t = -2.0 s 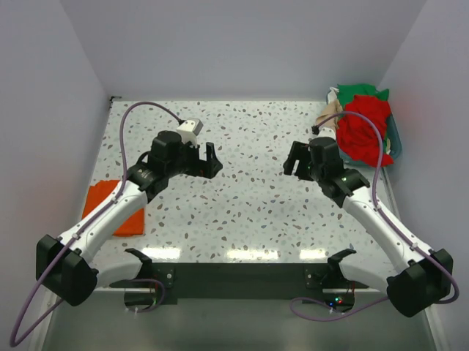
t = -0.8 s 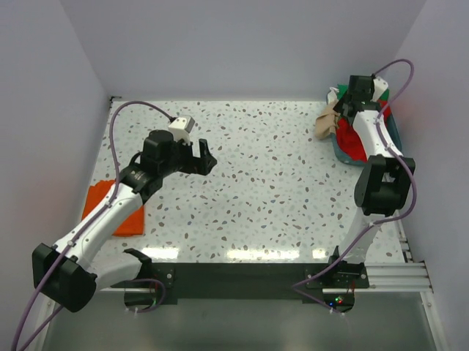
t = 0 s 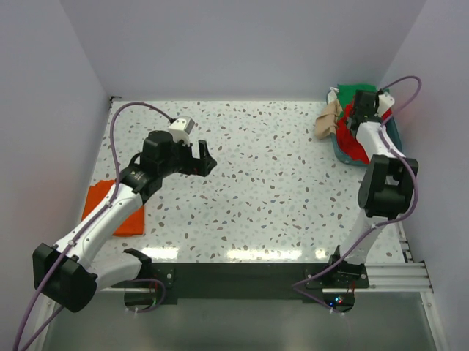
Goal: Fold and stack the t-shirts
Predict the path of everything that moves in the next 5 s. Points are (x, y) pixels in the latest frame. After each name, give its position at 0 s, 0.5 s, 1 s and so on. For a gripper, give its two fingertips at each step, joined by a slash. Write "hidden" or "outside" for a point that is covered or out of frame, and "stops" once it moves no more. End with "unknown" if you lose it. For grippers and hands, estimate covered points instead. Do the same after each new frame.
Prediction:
red t-shirt: (363, 130) (361, 117) (260, 111) (256, 157) (255, 165) (255, 165) (255, 165) (252, 164) (240, 156) (236, 135) (239, 129)
robot's left gripper: (193, 157)/(215, 162) (192, 157)/(214, 162) (190, 156)/(212, 160) (189, 181)/(210, 179) (186, 183)/(206, 178) (197, 190)/(214, 183) (213, 180)/(221, 177) (214, 179)/(215, 179) (182, 151)/(183, 151) (156, 120)/(156, 119) (145, 108)/(146, 108)
robot's right gripper: (356, 126)/(356, 126) (361, 89)/(361, 89) (296, 61)/(297, 61) (283, 138)/(293, 142) (281, 168)/(291, 172) (267, 175)/(280, 178) (241, 162)/(254, 162) (253, 167)/(254, 167) (302, 125)/(302, 125) (321, 107)/(321, 107) (353, 81)/(353, 81)

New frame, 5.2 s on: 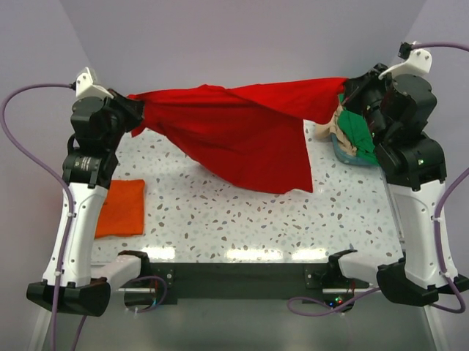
red t-shirt: (243, 132) (211, 122) (204, 140) (232, 171) (230, 170) (226, 161) (224, 146) (227, 142) (226, 138) stops
robot's left gripper: (140, 102)/(141, 102) (115, 42)/(116, 42) (213, 89)/(214, 89) (204, 144)/(216, 138) (176, 181)/(182, 175) (180, 158)/(183, 155) (185, 129)/(200, 122) (204, 146)/(218, 143) (228, 173)/(240, 174) (233, 171)/(245, 173) (238, 171)/(241, 172)
robot's right gripper: (349, 80)/(349, 80) (293, 100)/(293, 100) (303, 134)/(303, 134) (302, 167)/(302, 167) (299, 151)/(299, 151) (295, 113)/(295, 113) (295, 105)/(295, 105) (289, 87)/(289, 87) (289, 82)/(289, 82) (288, 86)/(288, 86) (288, 88)/(288, 88)

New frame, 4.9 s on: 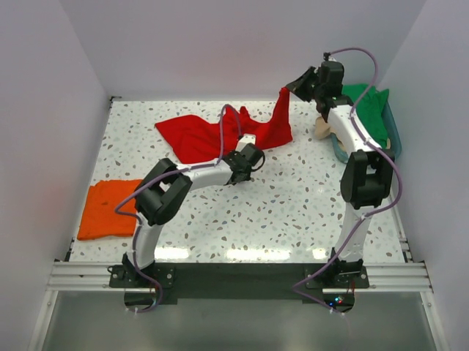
red t-shirt: (226, 136) (225, 144) (225, 154) (229, 160) (229, 160) (229, 160) (230, 161) (234, 163) stops
robot's left gripper: (236, 171)/(243, 172) (212, 183)/(212, 183) (170, 178)/(170, 178) (164, 182)/(164, 182) (163, 182)/(163, 182) (163, 182)/(163, 182) (161, 180)/(161, 180) stops
robot's right gripper: (288, 86)/(288, 86) (295, 102)/(295, 102) (303, 185)/(303, 185) (301, 203)/(310, 210) (299, 196)/(310, 203) (294, 197)/(301, 200) (305, 197)/(305, 197) (311, 204)/(314, 206) (302, 186)/(312, 190) (300, 173)/(309, 176) (301, 174)/(303, 175)

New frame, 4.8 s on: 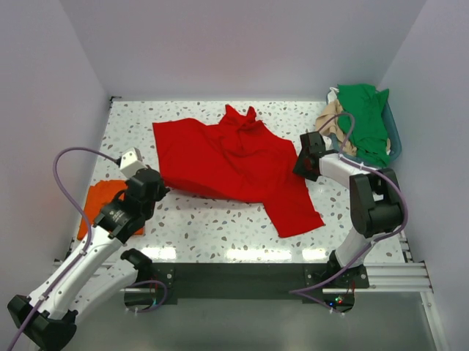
red t-shirt: (237, 165) (237, 163) (240, 159) (249, 155) (239, 168) (222, 109) (241, 92) (234, 144) (234, 146) stops
robot's left gripper: (160, 179)/(160, 179) (153, 171)/(153, 171) (134, 162)/(134, 162) (82, 125)/(82, 125) (134, 75)/(134, 75) (107, 17)/(107, 17) (124, 87)/(124, 87) (155, 181)/(155, 181) (152, 183)/(152, 183) (152, 186)/(152, 186) (151, 194)/(151, 194)
robot's right gripper: (297, 173)/(306, 176) (309, 163)/(309, 163) (336, 139)/(336, 139) (398, 95)/(398, 95) (325, 72)/(325, 72) (307, 25)/(307, 25) (314, 104)/(314, 104) (306, 164)/(310, 167) (310, 184)/(321, 191) (303, 194)/(313, 202) (306, 194)/(306, 194)

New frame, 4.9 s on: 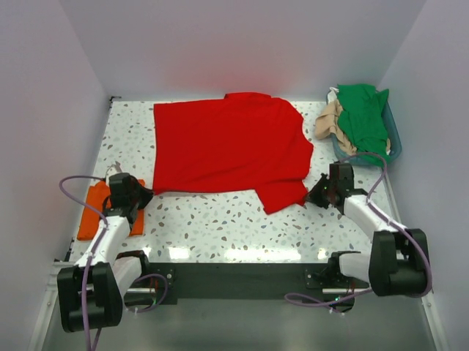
red t-shirt: (234, 148) (234, 153) (234, 155) (234, 155) (234, 157) (234, 160) (234, 155) (233, 147) stops
robot's left gripper: (152, 192)/(152, 192) (149, 204)/(153, 199) (150, 212)/(155, 205) (156, 213)/(159, 208) (156, 213)/(156, 213) (150, 213)/(150, 213) (156, 187)/(156, 187) (154, 173)/(154, 173) (154, 171)/(154, 171) (154, 166)/(154, 166) (153, 165)/(154, 163)
robot's right gripper: (304, 197)/(304, 197) (312, 198)/(312, 198) (311, 203)/(311, 203) (311, 203)/(311, 203) (312, 199)/(312, 199) (313, 200)/(313, 200) (305, 167)/(305, 167) (300, 143)/(300, 143) (301, 139)/(301, 139) (305, 137)/(305, 137) (300, 129)/(300, 129)

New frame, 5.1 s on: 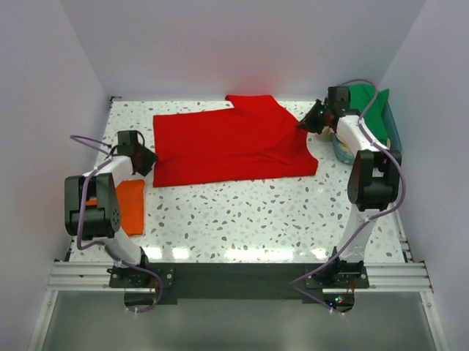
red t-shirt: (233, 144) (233, 144) (233, 144) (233, 144) (233, 144) (233, 144) (233, 144) (233, 144) (233, 144) (234, 147) (238, 161)
robot's left gripper: (151, 167)/(157, 159) (148, 169)/(156, 157) (158, 180)/(165, 171) (156, 185)/(162, 177) (154, 185)/(160, 177) (149, 194)/(156, 185) (153, 185)/(155, 182) (154, 183)/(154, 183) (154, 183)/(154, 183) (152, 188)/(152, 188) (148, 202)/(149, 202)
robot's right gripper: (298, 125)/(298, 126) (294, 129)/(303, 135) (287, 151)/(295, 155) (286, 158)/(294, 162) (295, 146)/(303, 151) (303, 163)/(311, 168) (309, 169)/(317, 175) (307, 169)/(313, 174) (307, 169)/(314, 174) (316, 169)/(316, 169) (329, 187)/(329, 187)

